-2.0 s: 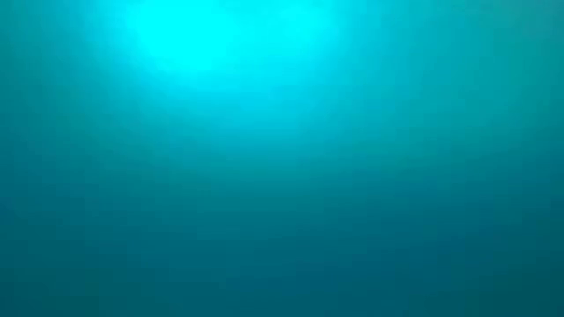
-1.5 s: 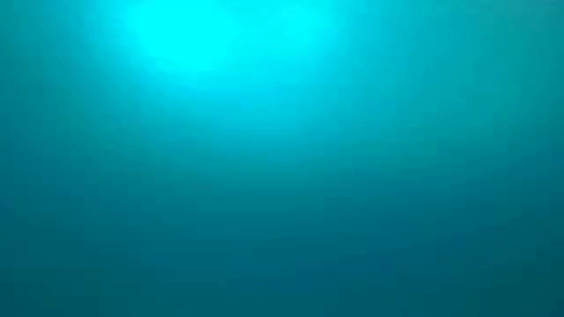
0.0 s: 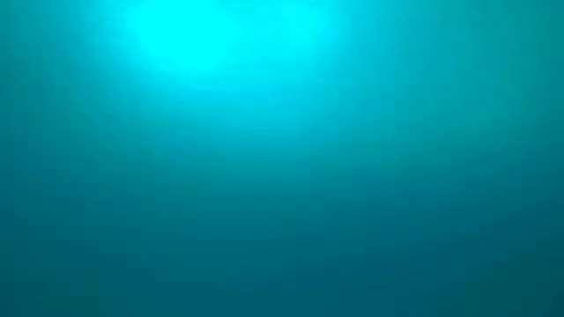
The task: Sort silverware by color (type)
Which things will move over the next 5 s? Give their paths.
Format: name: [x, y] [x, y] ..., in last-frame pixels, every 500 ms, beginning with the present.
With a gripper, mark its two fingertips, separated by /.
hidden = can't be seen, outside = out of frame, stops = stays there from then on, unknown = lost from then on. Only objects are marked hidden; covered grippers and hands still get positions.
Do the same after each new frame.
robot's right gripper: [423, 16]/[422, 17] [422, 16]/[422, 17] [420, 18]/[420, 18] [411, 36]/[411, 37] [398, 97]/[399, 98] [410, 137]/[419, 140] [401, 172]/[412, 174] [397, 200]/[407, 200] [394, 219]/[404, 218] [397, 222]/[397, 221] [354, 156]/[354, 156]

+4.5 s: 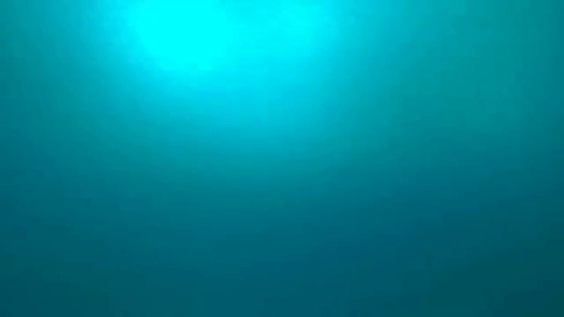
robot's right gripper: [397, 222]/[397, 221] [354, 156]/[354, 156] [302, 131]/[302, 131] [290, 160]/[291, 159] [316, 156]/[318, 155] [395, 155]/[398, 156] [477, 192]/[480, 192] [491, 202]/[496, 202] [522, 234]/[529, 231] [516, 246]/[519, 245] [458, 208]/[459, 207]

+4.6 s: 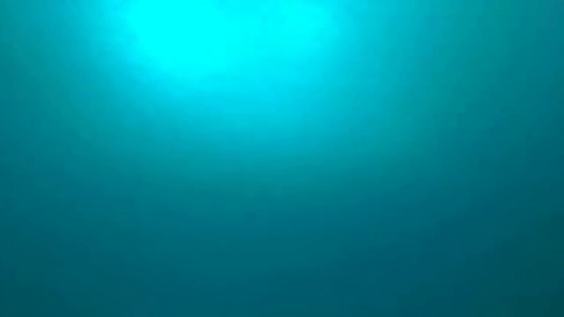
robot's right gripper: [516, 245]/[517, 245] [430, 183]/[430, 183] [366, 52]/[365, 55] [418, 80]/[414, 85] [420, 55]/[399, 81] [387, 147]/[389, 149] [379, 165]/[382, 165] [384, 174]/[385, 172] [334, 159]/[337, 164] [381, 178]/[382, 184] [370, 186]/[365, 189]

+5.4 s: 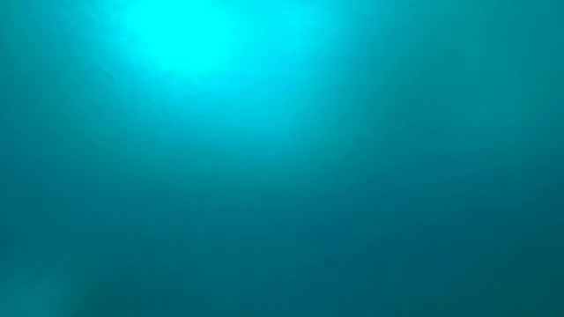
robot's right gripper: [352, 205]/[347, 207] [340, 227]/[336, 228] [335, 236]/[333, 236] [335, 201]/[333, 201] [341, 91]/[339, 94] [362, 22]/[360, 26] [361, 25]/[358, 30] outside [465, 55]/[455, 70] [421, 10]/[395, 68] [354, 148]/[352, 163]

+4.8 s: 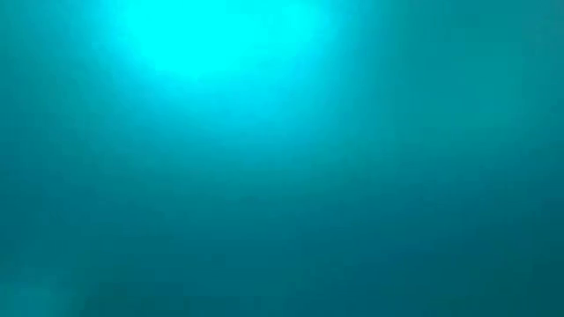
robot's right gripper: [358, 105]/[355, 129] [326, 155]/[327, 167] [349, 211]/[344, 217] [326, 223]/[323, 226] [322, 216]/[318, 216] [323, 219]/[318, 218] [323, 243]/[318, 241] [318, 241]/[318, 241] [304, 127]/[304, 127] [302, 96]/[302, 96] [294, 159]/[294, 159]

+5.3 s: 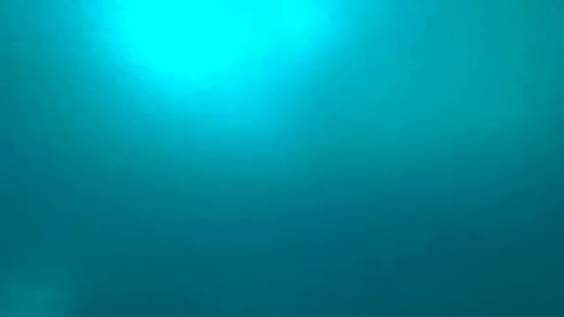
robot's right gripper: [291, 149]/[293, 150] [353, 143]/[354, 146] [363, 184]/[364, 185] [391, 221]/[392, 220] [373, 209]/[374, 208] [370, 210]/[370, 209] [370, 214]/[369, 212] [366, 199]/[366, 197] [370, 217]/[369, 215] [369, 221]/[369, 221] [357, 149]/[357, 150]

